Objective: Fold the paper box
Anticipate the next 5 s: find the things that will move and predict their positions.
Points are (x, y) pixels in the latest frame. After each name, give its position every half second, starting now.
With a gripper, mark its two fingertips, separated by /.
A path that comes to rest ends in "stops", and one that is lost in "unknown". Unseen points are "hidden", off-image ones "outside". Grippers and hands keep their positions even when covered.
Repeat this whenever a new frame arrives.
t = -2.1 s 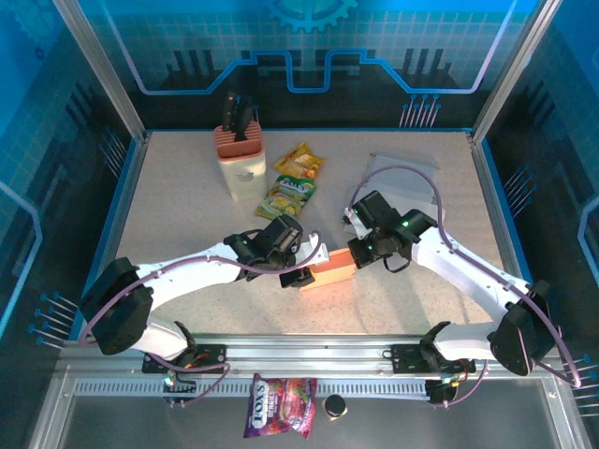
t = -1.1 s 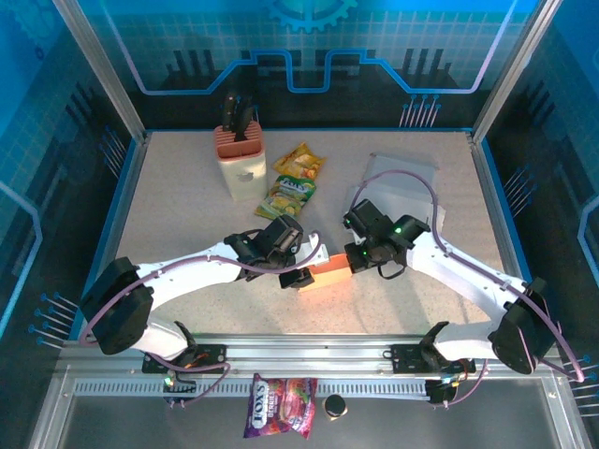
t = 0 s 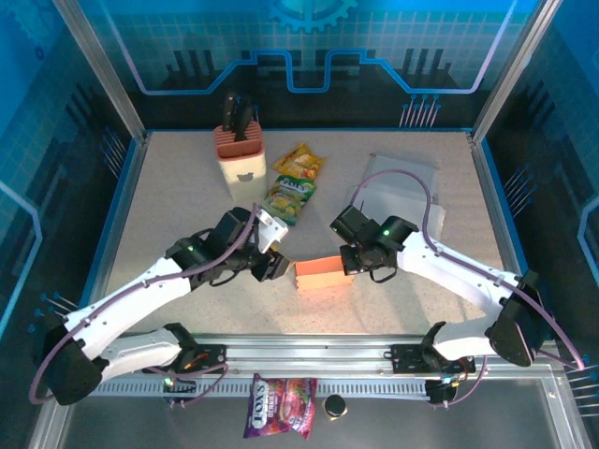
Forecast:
robot's left gripper: (277, 252)/(288, 262) (283, 259)/(294, 267) (287, 265)/(294, 272) (288, 267)/(290, 270) (291, 267)/(291, 267) (293, 268)/(293, 268) (295, 268)/(295, 268) (297, 268)/(297, 268) stops
robot's right gripper: (356, 261)/(357, 261) (355, 261)/(356, 261) (355, 261)/(356, 261) (355, 261)/(356, 261) (355, 262)/(356, 261) (355, 261)/(356, 261) (355, 261)/(356, 261) (356, 261)/(357, 261) (356, 263)/(357, 263) (350, 264)/(362, 263) (359, 252)/(372, 269)

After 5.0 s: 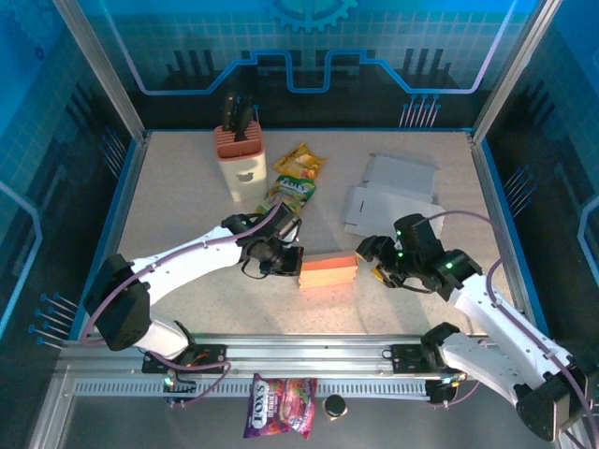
robot's left gripper: (297, 272)/(297, 272) (297, 273)/(297, 273) (297, 273)/(297, 273) (297, 274)/(297, 274) (292, 274)/(300, 274) (285, 262)/(297, 257) (290, 269)/(299, 264) (290, 274)/(299, 270) stops
robot's right gripper: (359, 252)/(372, 269) (354, 255)/(363, 273) (355, 260)/(361, 275) (355, 256)/(362, 273) (354, 261)/(361, 276) (354, 262)/(360, 277) (355, 263)/(361, 277) (355, 266)/(361, 279) (356, 268)/(361, 278) (361, 258)/(368, 282) (358, 259)/(360, 289)

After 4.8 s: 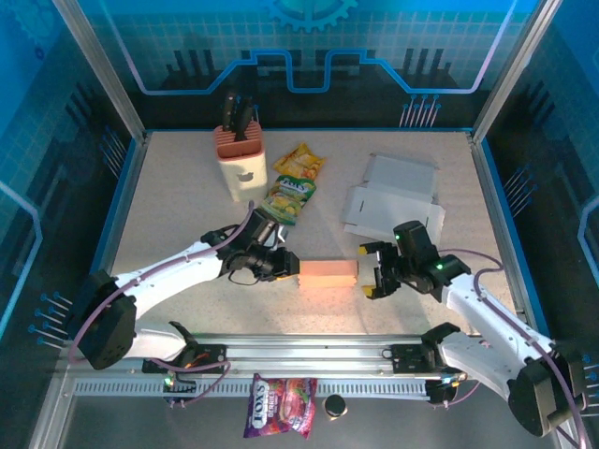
pink paper box: (328, 274) (325, 270) (321, 266) (319, 270) (318, 275) (311, 276) (267, 276) (217, 267) stops
white cardboard box blank: (395, 203) (395, 203) (395, 203) (395, 203) (395, 203) (395, 203) (395, 203) (395, 203) (395, 203) (390, 205) (376, 221)
robot's left gripper: (292, 275)/(299, 273) (292, 273)/(299, 272) (283, 276)/(294, 274) (273, 263)/(284, 258) (276, 244)/(286, 242) (263, 241)/(273, 240) (252, 248)/(261, 247) (234, 258)/(242, 257) (252, 250)/(260, 247) (301, 241)/(309, 237) (302, 237)/(310, 232)
robot's right gripper: (360, 255)/(363, 285) (350, 261)/(353, 286) (341, 253)/(344, 269) (339, 265)/(351, 289) (342, 255)/(359, 261) (330, 272)/(343, 274) (287, 276)/(297, 278) (232, 267)/(244, 271) (288, 231)/(303, 239) (381, 208)/(391, 222) (355, 245)/(370, 253)

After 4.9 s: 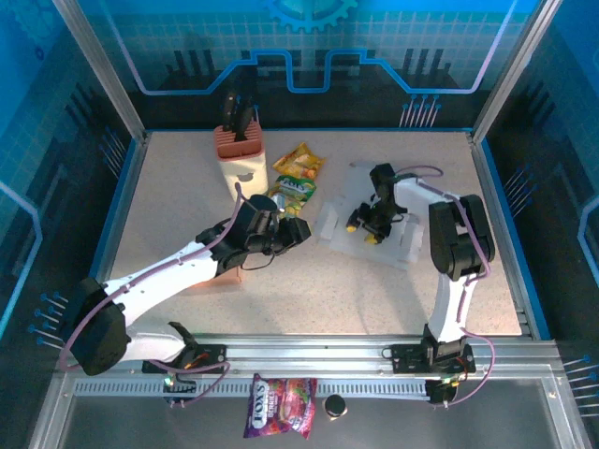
white cardboard box blank: (373, 215) (388, 240) (388, 240) (388, 240) (388, 240) (387, 241) (386, 241) (385, 242) (383, 242) (381, 240) (379, 237)
robot's left gripper: (302, 237)/(310, 232) (312, 242)/(322, 238) (333, 259)/(343, 255) (340, 279)/(347, 269) (342, 271)/(346, 262) (339, 272)/(343, 262) (333, 277)/(337, 267) (335, 276)/(338, 265) (334, 274)/(336, 264) (327, 267)/(328, 263) (325, 263)/(326, 257)
robot's right gripper: (352, 232)/(366, 241) (380, 243)/(397, 251) (392, 242)/(407, 254) (387, 244)/(400, 257) (386, 245)/(398, 259) (386, 248)/(398, 262) (411, 237)/(423, 251) (425, 243)/(438, 257) (418, 248)/(431, 261) stops

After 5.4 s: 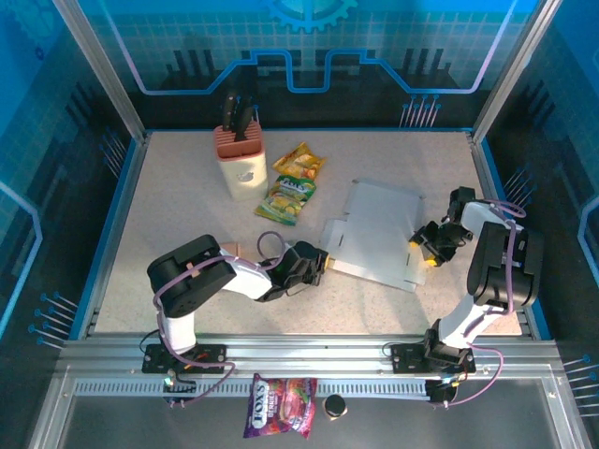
white cardboard box blank: (376, 235) (373, 230) (376, 218) (376, 216) (378, 207) (386, 188) (399, 191) (391, 218) (379, 234) (376, 236) (374, 231)
robot's left gripper: (326, 256)/(326, 256) (325, 250)/(325, 250) (330, 237)/(330, 237) (331, 234)/(331, 234) (333, 232)/(333, 231) (325, 233)/(329, 220) (293, 217)/(306, 214) (295, 218)/(308, 221) (302, 234)/(320, 241) (308, 229)/(324, 236) (320, 231)/(320, 231)
robot's right gripper: (413, 247)/(426, 260) (401, 228)/(414, 243) (369, 254)/(379, 279) (365, 234)/(370, 255) (372, 236)/(373, 242) (381, 208)/(381, 208) (392, 165)/(393, 166) (374, 186)/(374, 187) (362, 193)/(362, 193) (360, 196)/(360, 197) (357, 190)/(360, 197)

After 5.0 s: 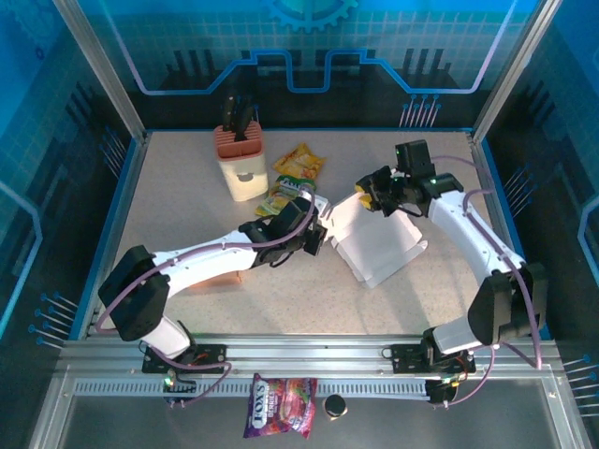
white cardboard box blank: (373, 231) (375, 230) (372, 228) (369, 228) (366, 232) (363, 236) (361, 240) (361, 243) (357, 241) (343, 229) (343, 230)
robot's left gripper: (320, 231)/(320, 231) (321, 232)/(321, 233) (320, 233)/(320, 233) (320, 233)/(320, 234) (318, 235)/(319, 235) (302, 228)/(311, 231) (280, 248)/(287, 250) (293, 253)/(300, 256) (280, 246)/(289, 249) (270, 248)/(278, 250) (283, 249)/(290, 253)
robot's right gripper: (357, 189)/(361, 198) (361, 179)/(364, 187) (357, 185)/(359, 189) (357, 187)/(359, 191) (356, 191)/(356, 192) (350, 201)/(350, 201) (346, 208)/(346, 208) (346, 218)/(346, 218) (343, 205)/(343, 206) (329, 202)/(329, 203) (329, 205)/(329, 205)

